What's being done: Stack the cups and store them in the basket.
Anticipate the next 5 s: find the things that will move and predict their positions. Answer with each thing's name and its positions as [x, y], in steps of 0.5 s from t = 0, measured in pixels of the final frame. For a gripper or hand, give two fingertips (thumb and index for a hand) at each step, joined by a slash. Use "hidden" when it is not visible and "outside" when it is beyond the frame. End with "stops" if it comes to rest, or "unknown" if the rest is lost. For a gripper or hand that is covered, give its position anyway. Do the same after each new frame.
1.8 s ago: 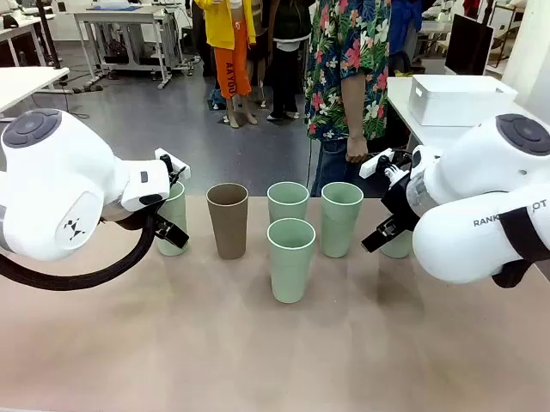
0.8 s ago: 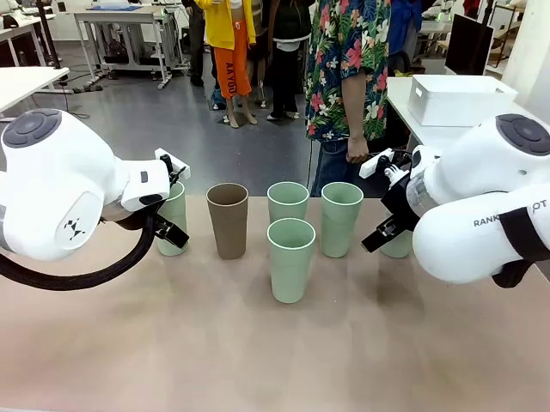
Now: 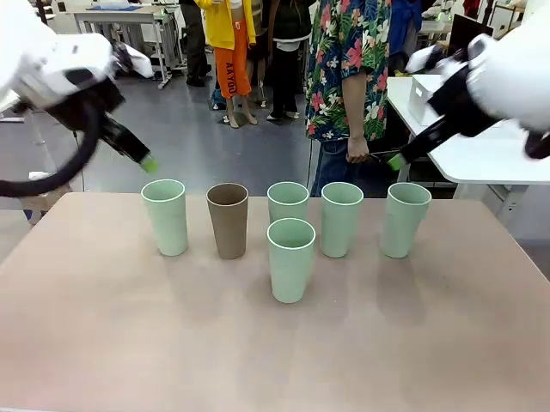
hand on the left: [367, 159]/[361, 161] [368, 159]/[362, 161] [368, 159]/[362, 161] [368, 158]/[362, 161] [368, 158]/[362, 160] [369, 157]/[363, 160] [369, 157]/[363, 160] [359, 156]/[353, 158] [328, 155]/[322, 158] [292, 168]/[285, 172] [258, 179]/[250, 181]
robot's left gripper: [157, 172]/[131, 155] [93, 158]/[88, 141] [50, 154]/[59, 137] [49, 159]/[60, 141] [53, 157]/[63, 137] stops
robot's right gripper: [416, 152]/[389, 167] [486, 141]/[474, 155] [509, 150]/[507, 164] [518, 158]/[519, 172] stops

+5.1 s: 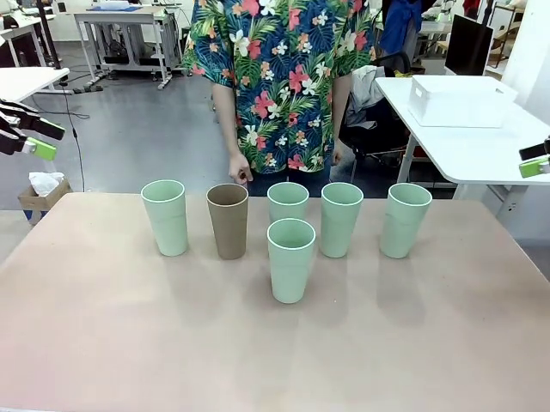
hand on the left: [251, 180]/[243, 182] [239, 176]/[232, 178] [236, 178]/[229, 180] [233, 181]/[226, 183] [232, 181]/[224, 182] [245, 180]/[238, 181] stops
hand on the right: [333, 163]/[336, 165] [328, 176]/[333, 178] outside outside outside [333, 180]/[339, 180] stops
robot's left gripper: [55, 154]/[64, 134] [55, 154]/[64, 134] [55, 154]/[64, 134] [55, 154]/[64, 134] [55, 154]/[64, 134] [58, 153]/[66, 135] [95, 150]/[107, 140] [104, 175]/[117, 159] [109, 201]/[122, 183] [108, 200]/[122, 181] [106, 213]/[119, 191]
robot's right gripper: [519, 158]/[519, 171] [519, 158]/[519, 171] [519, 158]/[519, 171] [519, 158]/[519, 171] [519, 158]/[519, 171] [514, 158]/[515, 170] [469, 158]/[481, 165] [448, 181]/[464, 194] [436, 194]/[450, 209] [437, 192]/[451, 207] [434, 197]/[448, 215]

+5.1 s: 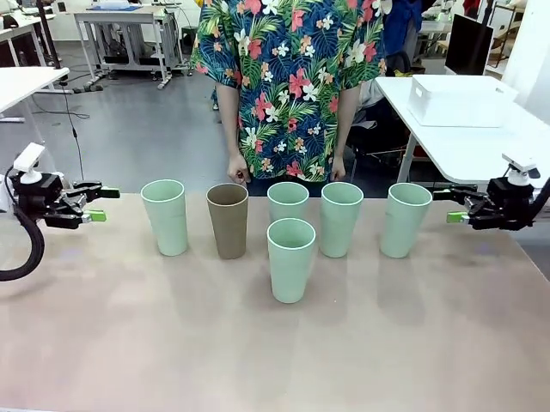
robot's left gripper: [106, 217]/[119, 194] [113, 224]/[126, 198] [118, 223]/[130, 197] [132, 229]/[143, 205] [141, 228]/[150, 205] [150, 229]/[158, 205] [159, 229]/[166, 206] [162, 229]/[169, 206] [168, 231]/[174, 208] [174, 231]/[179, 209] [179, 231]/[185, 209]
robot's right gripper: [432, 198]/[446, 217] [419, 204]/[433, 223] [413, 204]/[427, 223] [412, 207]/[425, 225] [411, 208]/[424, 227] [409, 208]/[422, 227] [404, 209]/[416, 228] [401, 210]/[412, 228] [394, 213]/[405, 232] [385, 217]/[396, 236] [383, 217]/[394, 236]

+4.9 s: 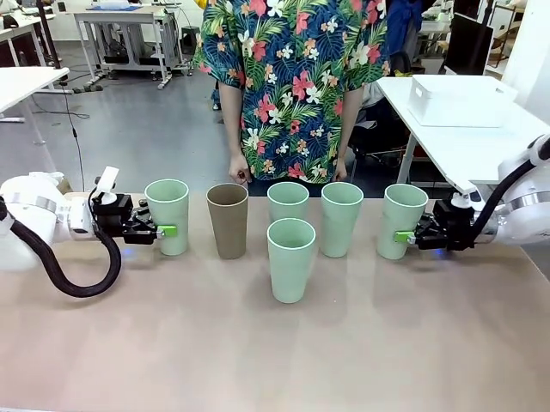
light green cup: [169, 217] [174, 216] [174, 216] [172, 217] [171, 218] [167, 211] [164, 203] [157, 191] [137, 174] [122, 184] [122, 197]
light green cup: [400, 221] [399, 221] [399, 221] [399, 221] [400, 222] [402, 216] [405, 210] [410, 200] [421, 195] [425, 199] [425, 201]
robot's left gripper: [178, 231]/[184, 209] [181, 232]/[187, 210] [180, 231]/[186, 209] [180, 230]/[186, 209] [185, 226]/[188, 214] [180, 230]/[185, 211] [180, 230]/[185, 211] [168, 201]/[173, 182] [147, 181]/[156, 160] [131, 199]/[143, 175] [132, 210]/[145, 186]
robot's right gripper: [382, 217]/[394, 236] [382, 216]/[393, 234] [382, 215]/[393, 233] [381, 216]/[391, 232] [380, 220]/[385, 228] [381, 217]/[391, 232] [381, 217]/[391, 232] [391, 191]/[398, 207] [401, 185]/[405, 204] [404, 189]/[409, 208] [403, 193]/[408, 211]

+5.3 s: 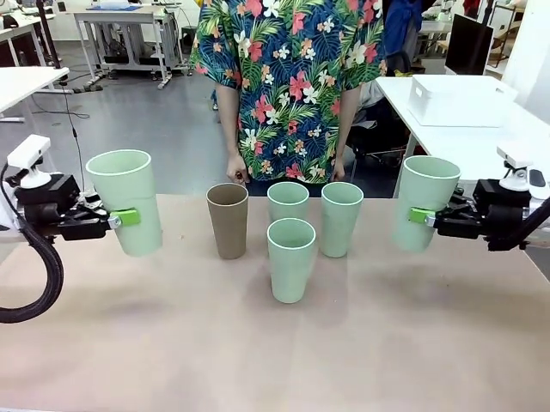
brown cup: [229, 221] [229, 221] [229, 221] [229, 221] [228, 219] [227, 218] [220, 181] [159, 80] [122, 101] [119, 142] [120, 164]
light green cup: [339, 220] [339, 220] [339, 220] [339, 220] [340, 217] [341, 215] [354, 176] [424, 85] [447, 112] [439, 148] [434, 167]
hand on the left: [247, 181]/[238, 182] [247, 181]/[238, 182] [248, 181]/[239, 182] [249, 182]/[240, 183] [246, 181]/[228, 183] [244, 180]/[216, 184] [236, 144]/[194, 138] [186, 52]/[120, 23] [157, 73]/[79, 50] [184, 107]/[114, 94] [233, 125]/[181, 121]
hand on the right: [331, 180]/[338, 180] [332, 180]/[339, 180] [332, 180]/[339, 180] [332, 180]/[339, 180] [332, 178]/[348, 180] [333, 177]/[357, 180] [351, 134]/[389, 132] [414, 43]/[476, 26] [423, 73]/[498, 56] [385, 107]/[451, 100] [331, 124]/[376, 130]

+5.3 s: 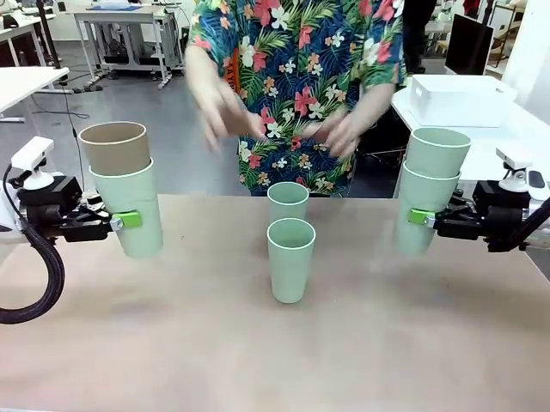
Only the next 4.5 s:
light green cup: [288, 219] [330, 145] [372, 71] [459, 53] [452, 103] [444, 138] [441, 149] stops
light green cup: [290, 260] [243, 160] [195, 61] [106, 34] [109, 93] [113, 135] [114, 148] stops
hand on the left: [262, 136]/[222, 137] [242, 86]/[192, 80] [222, 37]/[162, 23] [141, 3]/[70, 0] [145, 58]/[61, 46] [148, 100]/[61, 90] [162, 107]/[104, 105] [185, 94]/[172, 103] [235, 179]/[229, 181] [243, 177]/[236, 179]
hand on the right: [299, 134]/[331, 148] [340, 85]/[377, 88] [381, 37]/[424, 28] [434, 10]/[517, 7] [425, 66]/[510, 60] [415, 104]/[499, 95] [422, 105]/[481, 102] [441, 89]/[460, 96] [334, 179]/[341, 183] [331, 179]/[337, 181]

